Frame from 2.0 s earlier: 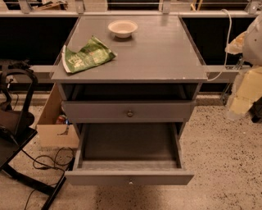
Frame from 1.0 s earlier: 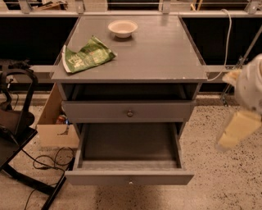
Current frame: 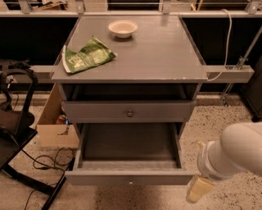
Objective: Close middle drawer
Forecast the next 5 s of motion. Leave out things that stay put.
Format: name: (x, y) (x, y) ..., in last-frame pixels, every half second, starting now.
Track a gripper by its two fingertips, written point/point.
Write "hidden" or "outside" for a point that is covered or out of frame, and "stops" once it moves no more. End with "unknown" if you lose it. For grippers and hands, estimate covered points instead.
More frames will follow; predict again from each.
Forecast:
gray drawer with round knob: (130, 153) (130, 153) (130, 153) (130, 153) (130, 153) (130, 153) (130, 153) (130, 153) (130, 151) (129, 149) (129, 145)
robot gripper: (198, 143)/(190, 201) (195, 151)/(187, 205) (192, 159)/(183, 208) (181, 174)/(173, 207) (171, 188)/(166, 201) (168, 190)/(164, 202) (166, 193)/(163, 203) (152, 201)/(150, 205) (148, 195)/(146, 199) (143, 189)/(141, 193) (141, 185)/(140, 188)

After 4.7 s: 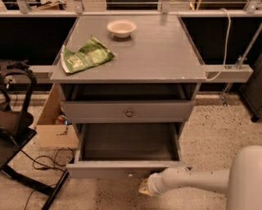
gray drawer with round knob: (129, 148) (129, 143) (129, 140) (129, 135) (129, 130) (129, 127) stops
robot gripper: (141, 187)/(140, 191) (142, 183)/(140, 187) (142, 173)/(141, 177) (143, 162)/(141, 166) (144, 153)/(143, 157) (146, 147)/(144, 151) (147, 144)/(145, 148) (146, 144)/(145, 150) (146, 143)/(145, 157) (148, 144)/(147, 161) (155, 146)/(154, 158)

